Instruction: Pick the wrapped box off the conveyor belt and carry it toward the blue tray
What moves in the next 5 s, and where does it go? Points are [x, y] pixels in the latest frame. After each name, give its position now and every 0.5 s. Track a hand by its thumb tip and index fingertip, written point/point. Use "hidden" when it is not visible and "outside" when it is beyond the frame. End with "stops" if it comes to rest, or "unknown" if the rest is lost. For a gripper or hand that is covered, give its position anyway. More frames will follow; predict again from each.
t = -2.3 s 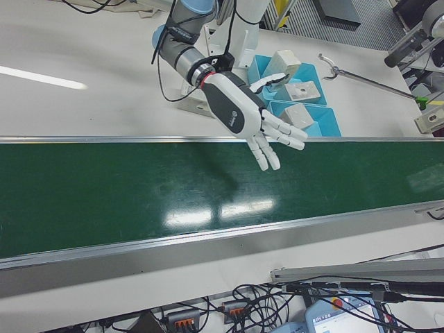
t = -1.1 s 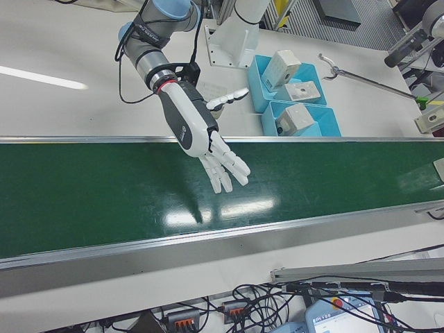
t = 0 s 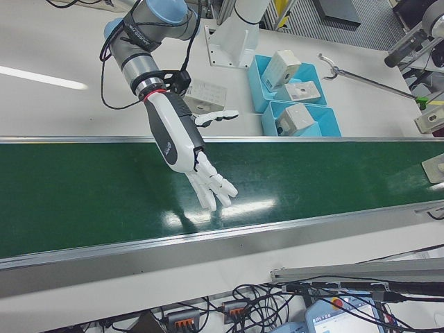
wrapped white box: [441, 168] [440, 167] [440, 166] [438, 166] [434, 165] [430, 164] [425, 164] [420, 164] [414, 165] [407, 165] [400, 166]
five-fingered robot hand: [238, 113]/[237, 194] [229, 114]/[225, 197] [221, 114]/[214, 200] [216, 116]/[208, 203] [217, 119]/[209, 206] [220, 122]/[212, 210] [229, 126]/[223, 214] [237, 129]/[235, 217] [240, 128]/[237, 217] [240, 124]/[237, 215] [240, 121]/[236, 213]

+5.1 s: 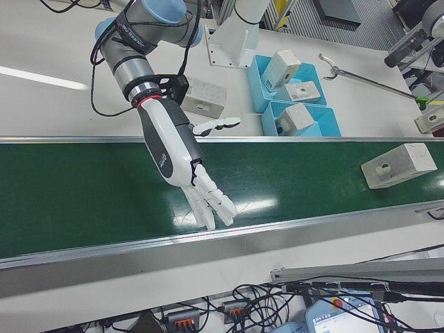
wrapped white box: [399, 166] [392, 166] [385, 166] [378, 166] [371, 167] [363, 167] [356, 167] [348, 168] [339, 168] [330, 168] [321, 169]
five-fingered robot hand: [240, 121]/[236, 213] [237, 121]/[232, 210] [238, 121]/[234, 210] [239, 122]/[235, 209] [239, 123]/[237, 209] [240, 123]/[237, 208] [240, 124]/[238, 206] [241, 124]/[240, 205] [243, 125]/[242, 204] [245, 125]/[245, 204] [247, 126]/[248, 203]

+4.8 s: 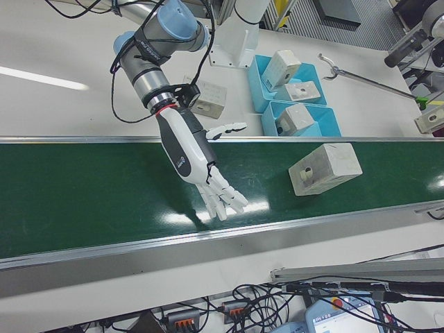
wrapped white box: [325, 169] [315, 169] [306, 170] [297, 170] [287, 170] [278, 170] [268, 170] [268, 164] [269, 158] [274, 146] [303, 103]
five-fingered robot hand: [246, 126]/[247, 203] [247, 127]/[249, 204] [248, 127]/[250, 205] [251, 129]/[253, 206] [254, 132]/[256, 207] [257, 134]/[259, 207] [260, 136]/[262, 208] [265, 133]/[265, 198] [270, 130]/[268, 186] [279, 121]/[275, 170] [308, 79]/[307, 127]

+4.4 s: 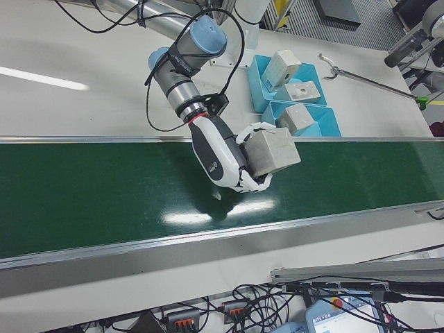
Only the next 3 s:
wrapped white box: [270, 152] [299, 109] [329, 66] [339, 50] [337, 58] [334, 96] [332, 130]
five-fingered robot hand: [275, 127]/[271, 176] [304, 85]/[303, 133] [333, 43]/[335, 90] [340, 28]/[347, 71] [336, 29]/[350, 66] [337, 33]/[358, 68] [339, 37]/[366, 70]

